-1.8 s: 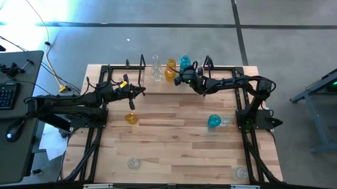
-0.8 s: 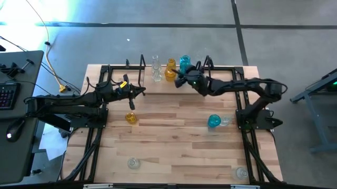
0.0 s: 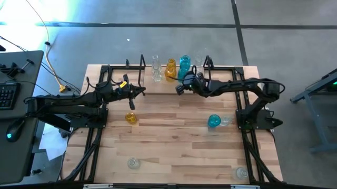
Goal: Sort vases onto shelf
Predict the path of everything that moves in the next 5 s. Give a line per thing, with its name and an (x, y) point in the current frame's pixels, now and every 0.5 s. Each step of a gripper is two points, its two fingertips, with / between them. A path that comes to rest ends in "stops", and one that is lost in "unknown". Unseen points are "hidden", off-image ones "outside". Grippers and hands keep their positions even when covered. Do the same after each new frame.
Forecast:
robot's right gripper: (182, 79)/(182, 79) (183, 78)/(183, 78) (179, 80)/(179, 80) (182, 79)/(182, 79) (184, 78)/(184, 78) (186, 81)/(186, 81) (203, 127)/(203, 127) (232, 165)/(240, 164) (241, 173)/(251, 170) (240, 178)/(251, 174) (240, 176)/(247, 173)

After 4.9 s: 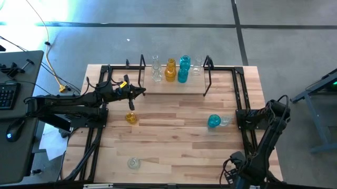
robot's right gripper: (240, 176)/(247, 173) (238, 174)/(243, 172) (222, 163)/(226, 161) (205, 140)/(208, 137) (201, 88)/(204, 85) (202, 73)/(204, 71) (200, 73)/(202, 70) (198, 73)/(201, 70) (198, 73)/(200, 69) (197, 76)/(197, 75) (205, 83)/(205, 83)

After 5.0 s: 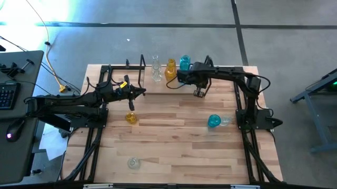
robot's right gripper: (205, 83)/(205, 83) (203, 80)/(203, 80) (202, 78)/(202, 78) (198, 79)/(198, 79) (198, 112)/(198, 112) (226, 126)/(226, 126) (225, 122)/(233, 121) (224, 119)/(231, 118) (223, 117)/(230, 116) (223, 115)/(229, 115) (223, 116)/(227, 115)

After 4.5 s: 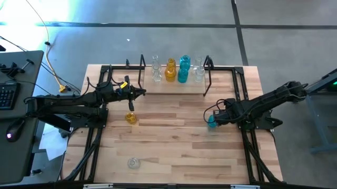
robot's right gripper: (223, 115)/(229, 115) (223, 116)/(227, 115) (223, 113)/(227, 113) (215, 105)/(219, 105) (198, 102)/(202, 102) (193, 100)/(198, 99) (186, 97)/(191, 91) (192, 103)/(193, 96) (195, 105)/(195, 97) (197, 104)/(197, 99) (193, 101)/(193, 97)

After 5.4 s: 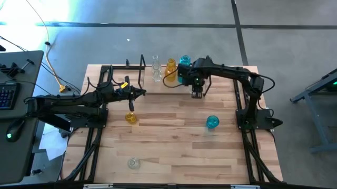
robot's right gripper: (197, 90)/(197, 86) (199, 87)/(200, 83) (200, 86)/(200, 82) (200, 85)/(201, 79) (196, 89)/(196, 89) (197, 88)/(198, 87) (199, 109)/(200, 108) (211, 123)/(217, 119) (208, 121)/(216, 118) (208, 119)/(211, 117) (196, 118)/(199, 116)

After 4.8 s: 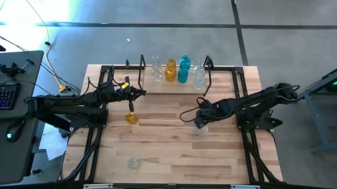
teal glass vase: hidden (193, 119) hidden (193, 119) (191, 114) (186, 98) (184, 87) (184, 86) (184, 86) hidden hidden
robot's right gripper: (202, 118)/(205, 117) (189, 107)/(190, 106) (191, 118)/(196, 113) (191, 117)/(196, 113) (191, 117)/(193, 114) (183, 96)/(185, 93) (183, 86)/(186, 83) (182, 85)/(186, 80) (184, 82)/(187, 77) (188, 94)/(188, 93) (188, 91)/(188, 91)

